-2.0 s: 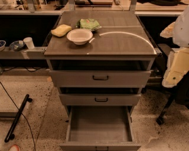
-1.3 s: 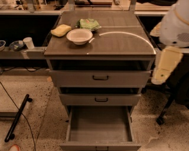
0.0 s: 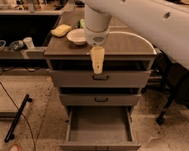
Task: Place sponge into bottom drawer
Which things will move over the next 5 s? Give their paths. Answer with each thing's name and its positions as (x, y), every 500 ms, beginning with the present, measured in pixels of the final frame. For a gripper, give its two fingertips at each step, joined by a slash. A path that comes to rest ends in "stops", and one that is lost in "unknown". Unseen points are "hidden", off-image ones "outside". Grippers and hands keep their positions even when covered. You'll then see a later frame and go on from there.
yellow sponge: (61, 30) (61, 30) (61, 30) (61, 30) (61, 30) (61, 30) (61, 30) (60, 31) (58, 32) (52, 26) (48, 33)
robot gripper: (98, 72)/(97, 32) (85, 58)/(86, 23) (73, 47)/(76, 18) (65, 44)/(69, 18) (58, 44)/(62, 19) (56, 43)/(60, 20) (56, 41)/(60, 22) (58, 37)/(60, 27) (57, 35)/(57, 29) (51, 31)/(51, 23) (50, 39)/(49, 30)

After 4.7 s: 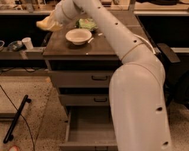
yellow sponge: (49, 24) (48, 37) (52, 52) (59, 64) (65, 70) (76, 81) (87, 91) (95, 98) (96, 101) (97, 105) (97, 111)
robot gripper: (49, 29)/(49, 21) (51, 44)/(49, 35) (57, 59)/(55, 50) (65, 72)/(62, 63) (72, 77)/(69, 70) (83, 88)/(81, 81) (95, 98)/(92, 92) (102, 106)/(100, 101) (103, 108)/(101, 103) (103, 112)/(101, 107) (103, 118)/(101, 114)

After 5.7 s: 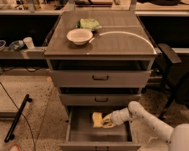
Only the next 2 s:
yellow sponge: (97, 120) (97, 120) (97, 121) (97, 123) (97, 126)
robot gripper: (103, 127)/(101, 122) (101, 127)/(100, 123) (101, 128)/(100, 124) (102, 129)/(100, 124) (103, 132)/(98, 122)

